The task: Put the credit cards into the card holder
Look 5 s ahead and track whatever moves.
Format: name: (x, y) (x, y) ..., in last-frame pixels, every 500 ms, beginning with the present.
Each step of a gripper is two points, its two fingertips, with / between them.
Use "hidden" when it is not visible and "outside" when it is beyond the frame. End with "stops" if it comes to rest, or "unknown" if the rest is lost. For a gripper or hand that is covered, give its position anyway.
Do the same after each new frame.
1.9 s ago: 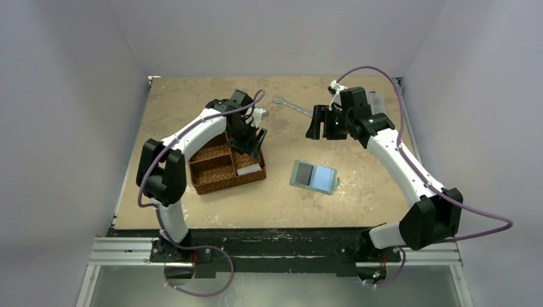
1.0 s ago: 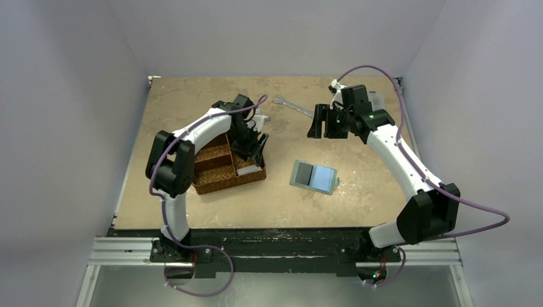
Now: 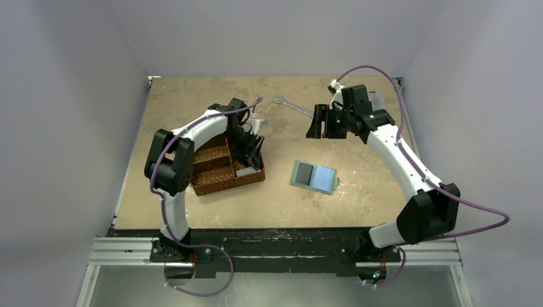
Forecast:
gold credit card: hidden hidden (246, 165) (245, 163) (242, 152) (233, 139) (227, 128) (234, 124) (255, 133) (281, 142) (286, 146)
robot's left gripper: (249, 167)/(258, 169) (251, 167)/(255, 168) (252, 167)/(254, 168) (251, 165)/(251, 165) (245, 155)/(245, 155) (241, 128)/(241, 128) (222, 120)/(222, 120) (228, 117)/(228, 117) (237, 126)/(237, 126) (269, 142)/(274, 141) (281, 141)/(282, 141)
robot's right gripper: (308, 135)/(323, 135) (308, 135)/(323, 135) (308, 135)/(323, 135) (308, 135)/(323, 135) (307, 135)/(322, 135) (304, 130)/(319, 131) (246, 138)/(255, 135) (238, 134)/(239, 132) (247, 139)/(247, 139) (281, 151)/(281, 151) (284, 153)/(284, 153)

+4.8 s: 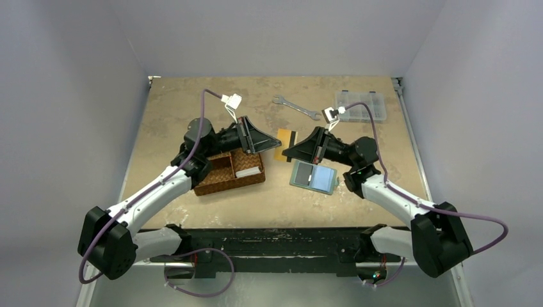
gold credit card: (286, 145) (287, 148) (293, 170) (300, 174) (306, 176) (308, 176) (311, 174) (311, 174) (313, 176) stops
robot's left gripper: (279, 141)/(280, 141) (284, 145)/(284, 145) (292, 167)/(292, 167) (307, 169)/(307, 169) (307, 174)/(307, 174) (311, 173)/(311, 173) (313, 171)/(313, 171) (312, 171)/(312, 171) (314, 173)/(314, 173) (312, 174)/(322, 174) (311, 174)/(324, 176)
robot's right gripper: (284, 153)/(284, 153) (292, 149)/(293, 150) (318, 166)/(322, 168) (329, 175)/(329, 175) (330, 175)/(330, 175) (330, 175)/(330, 175) (330, 175)/(330, 175) (330, 175)/(330, 175) (330, 175)/(330, 175) (334, 175)/(335, 175) (331, 179)/(333, 180)

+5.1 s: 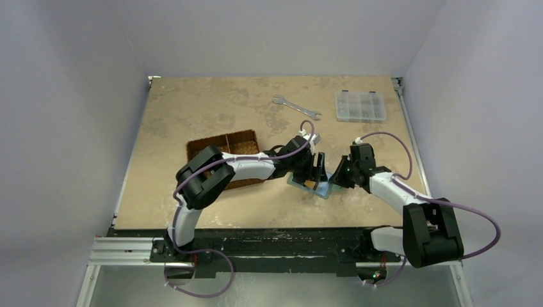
green and blue card holder: (311, 182) (304, 182) (300, 181) (300, 181) (300, 181) (301, 181) stops
gold credit card: (311, 181) (300, 180) (298, 178) (298, 178) (301, 179) (303, 180) (305, 182) stops
robot's left gripper: (312, 176)/(326, 179) (302, 174)/(319, 181) (299, 171)/(316, 178) (298, 167)/(314, 172) (295, 171)/(312, 177) (301, 176)/(316, 182) (306, 179)/(320, 183) (307, 172)/(316, 176) (307, 182)/(308, 183) stops
robot's right gripper: (330, 179)/(332, 180) (330, 180)/(331, 181) (319, 178)/(328, 181) (313, 180)/(318, 181) (312, 180)/(317, 182) (313, 183)/(317, 185) (314, 184)/(319, 186) (314, 182)/(322, 184) (315, 181)/(319, 182) (313, 185)/(320, 188) (313, 184)/(319, 188)

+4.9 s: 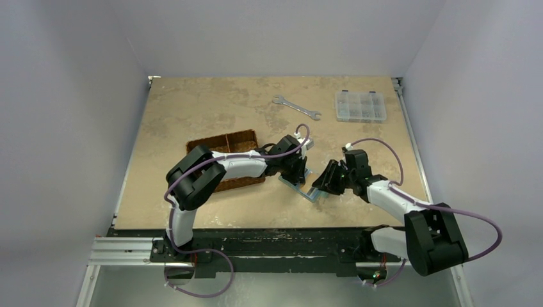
gold credit card: (306, 184) (307, 184) (308, 184) (308, 184) (308, 184) (307, 183) (299, 180) (294, 178) stops
robot's left gripper: (304, 182)/(304, 182) (304, 182)/(304, 182) (304, 182)/(304, 182) (304, 182)/(304, 182) (305, 182)/(305, 182) (304, 183)/(305, 183) (294, 176)/(298, 177) (275, 156)/(283, 159) (244, 142)/(262, 144) (241, 149)/(257, 154) (239, 159)/(252, 166)
robot's right gripper: (313, 184)/(319, 188) (313, 184)/(319, 187) (313, 184)/(318, 187) (312, 181)/(317, 184) (309, 181)/(315, 185) (305, 176)/(311, 180) (299, 171)/(306, 176) (298, 171)/(306, 175) (301, 161)/(317, 163) (298, 123)/(315, 119) (302, 129)/(321, 126)

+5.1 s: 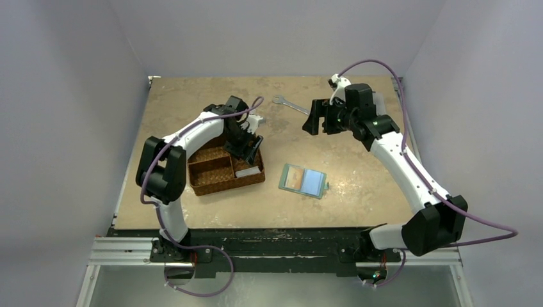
robot's left gripper: (241, 159)/(253, 166) (248, 167)/(258, 171) (250, 168)/(257, 171) (253, 170)/(256, 171) (250, 167)/(251, 168) (245, 158)/(245, 158) (247, 155)/(253, 158) (249, 162)/(259, 168) (250, 170)/(260, 175) (254, 171)/(259, 174) (255, 169)/(258, 171)

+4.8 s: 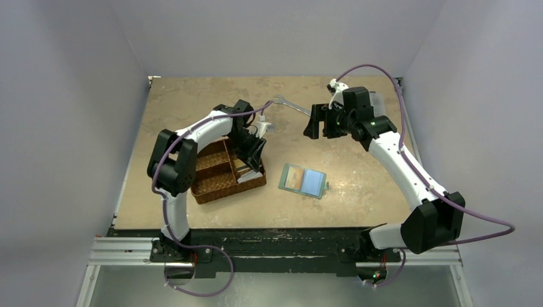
brown wicker basket: (226, 168) (226, 169) (226, 169) (227, 170) (230, 173) (232, 175) stops
gold credit card: (244, 167) (244, 166) (244, 164) (246, 165) (248, 169) (250, 166) (252, 153) (274, 139) (297, 135) (299, 135) (301, 143)
stack of white cards: (249, 176) (249, 176) (249, 175) (251, 177) (254, 181) (254, 184) (257, 187) stops
robot's left gripper: (255, 170)/(258, 171) (254, 168)/(256, 169) (252, 164)/(253, 164) (254, 163)/(255, 164) (258, 171)/(260, 172) (259, 174)/(260, 174) (255, 153)/(255, 153) (273, 132)/(273, 132) (292, 130)/(292, 130) (294, 131)/(294, 131) (295, 138)/(295, 138)
robot's right gripper: (305, 132)/(323, 130) (305, 132)/(323, 130) (305, 132)/(323, 130) (305, 131)/(323, 130) (305, 132)/(323, 130) (305, 132)/(323, 130) (306, 136)/(324, 135) (296, 163)/(308, 164) (298, 152)/(300, 153) (306, 150)/(306, 151) (309, 152)/(308, 152)

